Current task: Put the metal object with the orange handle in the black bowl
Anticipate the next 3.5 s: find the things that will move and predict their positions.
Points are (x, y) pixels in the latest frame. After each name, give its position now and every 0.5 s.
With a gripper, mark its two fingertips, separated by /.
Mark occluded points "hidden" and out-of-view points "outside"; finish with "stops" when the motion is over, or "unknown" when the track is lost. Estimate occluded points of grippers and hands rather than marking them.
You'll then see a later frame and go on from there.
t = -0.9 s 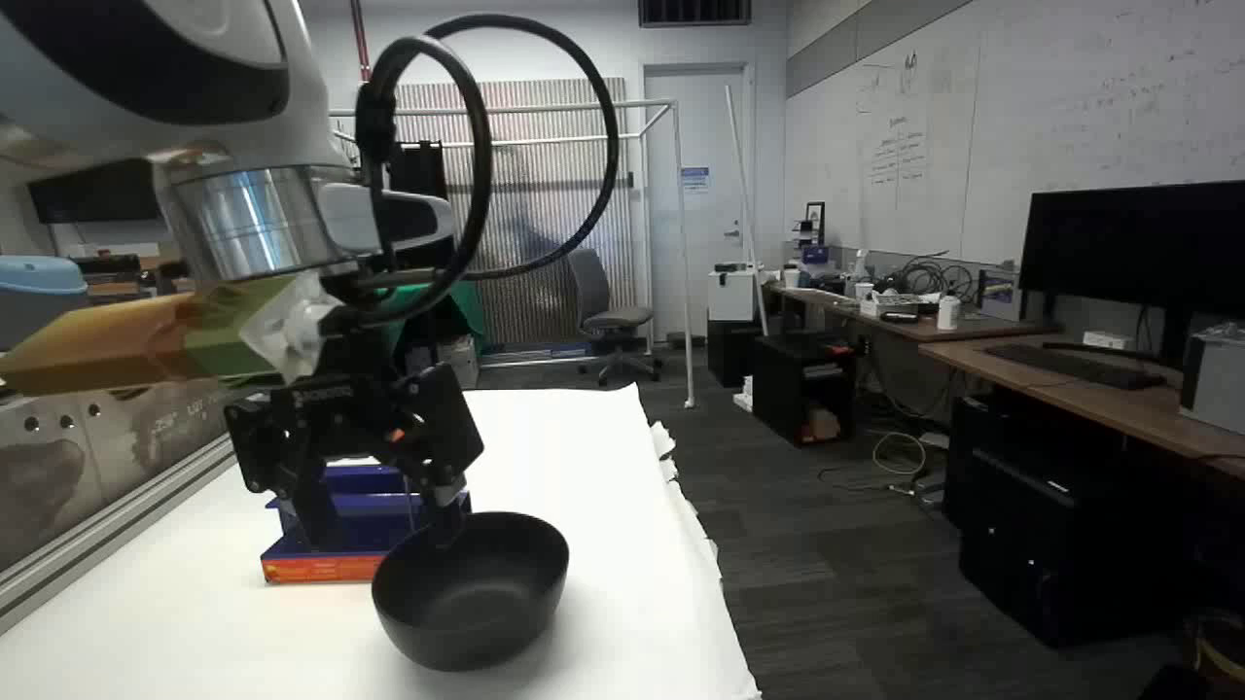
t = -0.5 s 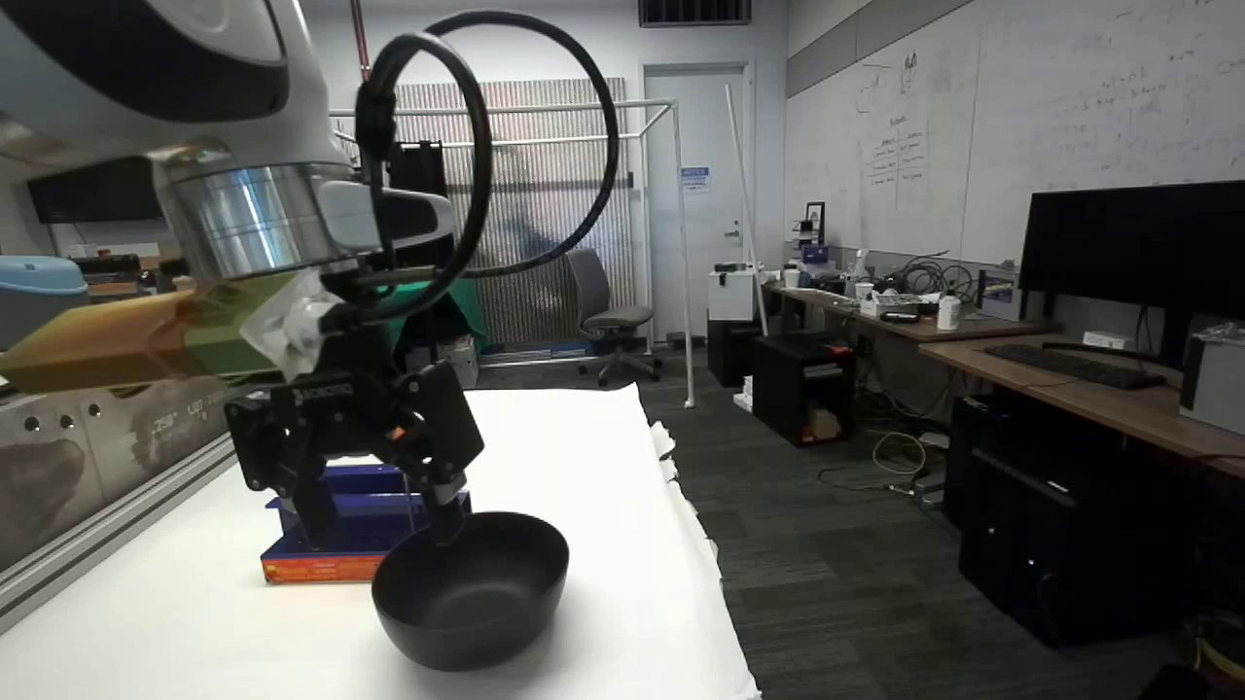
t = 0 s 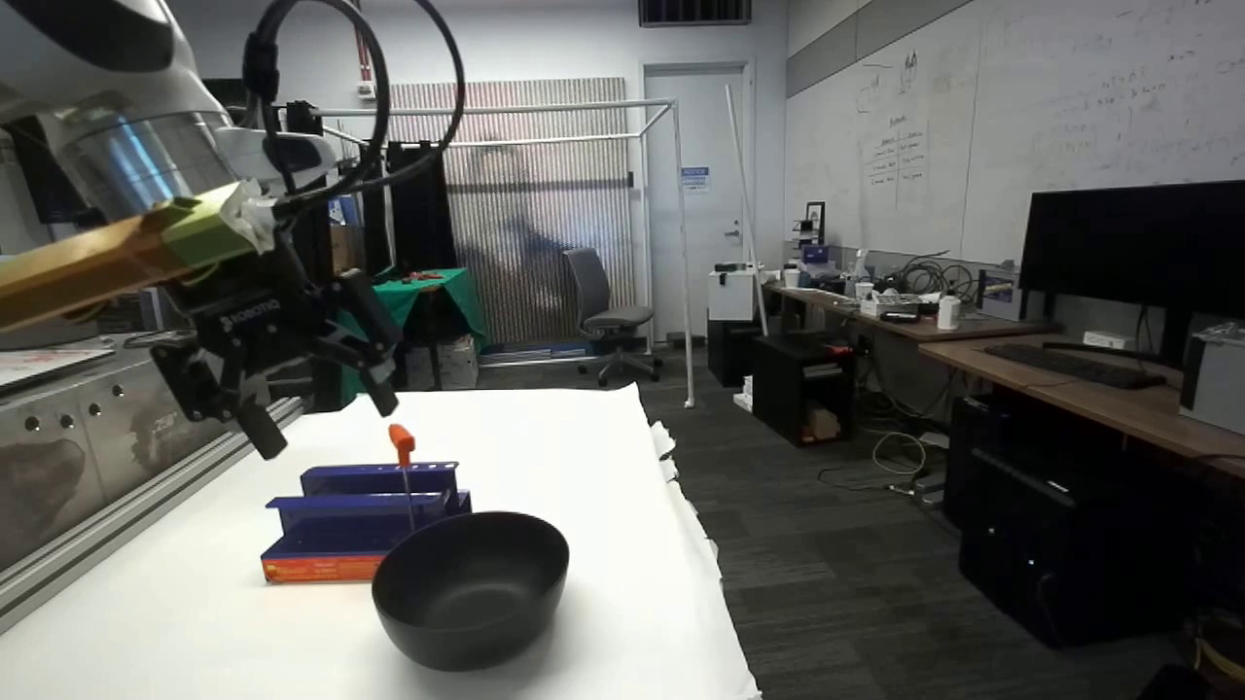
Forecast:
orange-handled metal hex key: (407, 478) (407, 478) (407, 478) (407, 478) (412, 476) (425, 482) (437, 487) (445, 490)
gripper: (390, 414)/(285, 454) (374, 387)/(281, 420) (428, 407)/(348, 434) (440, 432)/(386, 450) (423, 433)/(403, 440) (397, 344)/(377, 350) (408, 330)/(389, 340) (450, 458)/(431, 469)

